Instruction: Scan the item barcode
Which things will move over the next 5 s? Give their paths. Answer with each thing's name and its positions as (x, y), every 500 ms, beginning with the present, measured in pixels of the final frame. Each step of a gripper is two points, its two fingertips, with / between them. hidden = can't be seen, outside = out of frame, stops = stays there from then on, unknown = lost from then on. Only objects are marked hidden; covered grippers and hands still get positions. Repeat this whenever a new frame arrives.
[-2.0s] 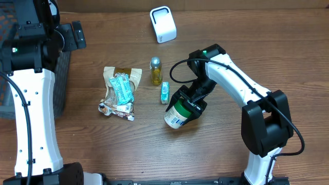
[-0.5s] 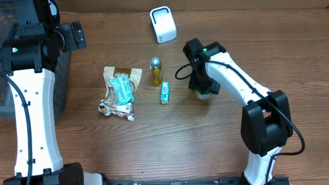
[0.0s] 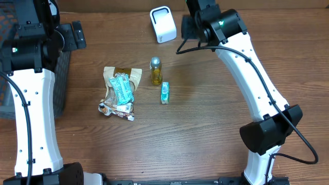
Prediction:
white jar with green lid: hidden hidden hidden (162, 5) (163, 4) (164, 4) (213, 43) (244, 71) (251, 77) (254, 80) (255, 81)
robot's right gripper: (187, 24)/(204, 24) (173, 9)/(188, 9) (166, 3)/(180, 3) (158, 8)/(171, 7) (157, 7)/(170, 6) (162, 8)/(175, 7) (211, 46)/(226, 49) (240, 69)/(254, 74) (250, 78)/(263, 85) (248, 77)/(266, 86) (250, 62)/(271, 72)

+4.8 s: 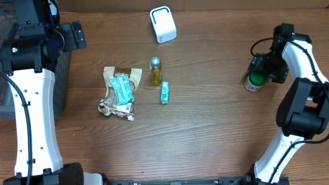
white jar with green lid: (255, 81) (256, 80) (256, 80) (262, 84) hidden (265, 85) stops
robot's right gripper: (252, 71)/(272, 80) (238, 47)/(257, 56) (216, 59)/(236, 66) (230, 72)/(252, 77) (198, 79)/(220, 83) (183, 82)/(205, 85) (181, 75)/(203, 77) (181, 73)/(202, 75) (181, 73)/(202, 75) (179, 74)/(198, 76) (175, 84)/(188, 85)

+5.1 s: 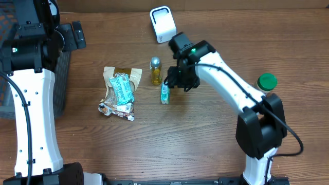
small teal tissue pack: (165, 93) (165, 93) (165, 93) (165, 93) (166, 93) (171, 93) (187, 94) (194, 93) stops
robot's right gripper: (171, 86)/(184, 86) (159, 89)/(174, 89) (155, 93)/(175, 93) (161, 95)/(174, 95) (163, 92)/(173, 92) (167, 94)/(170, 94) (190, 93)/(194, 93) (194, 92)/(198, 92) (191, 92)/(199, 92) (188, 82)/(201, 83) (212, 87)/(213, 88)

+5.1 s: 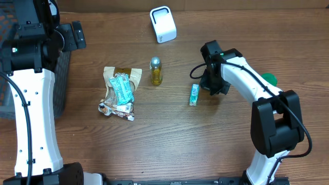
small teal tissue pack: (194, 95) (190, 95) (184, 94) (184, 94) (184, 94) (184, 95) (184, 95) (184, 95) (183, 95) (182, 94) (179, 88)
robot's right gripper: (211, 91)/(212, 91) (197, 93)/(197, 93) (190, 93)/(196, 95) (187, 92)/(192, 93) (186, 95)/(191, 96) (186, 95)/(189, 96) (186, 95)/(191, 96) (187, 91)/(192, 93) (188, 94)/(191, 96) (187, 91)/(187, 91) (183, 88)/(183, 88)

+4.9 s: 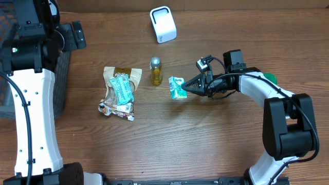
small teal tissue pack: (178, 88) (187, 87) (196, 88) (194, 89) (194, 89) (194, 89) (194, 89) (197, 90) (198, 95) (197, 93) (195, 91)
robot's right gripper: (183, 88)/(183, 88) (199, 81)/(199, 81) (201, 86)/(201, 86) (201, 86)/(201, 86) (201, 86)/(201, 86) (201, 86)/(201, 86) (201, 86)/(201, 86) (204, 88)/(204, 88) (203, 93)/(203, 93) (211, 67)/(211, 67) (195, 79)/(195, 79)

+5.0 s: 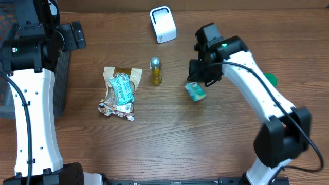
small teal tissue pack: (195, 91) (199, 93) (196, 93) (193, 94) (192, 94) stops
robot's right gripper: (195, 79)/(195, 79) (199, 82)/(208, 82) (217, 90)/(222, 90) (202, 104)/(207, 104) (194, 101)/(199, 101) (195, 92)/(200, 92) (196, 93)/(201, 92) (196, 93)/(202, 92) (195, 93)/(200, 92) (194, 93)/(199, 92) (193, 97)/(198, 96)

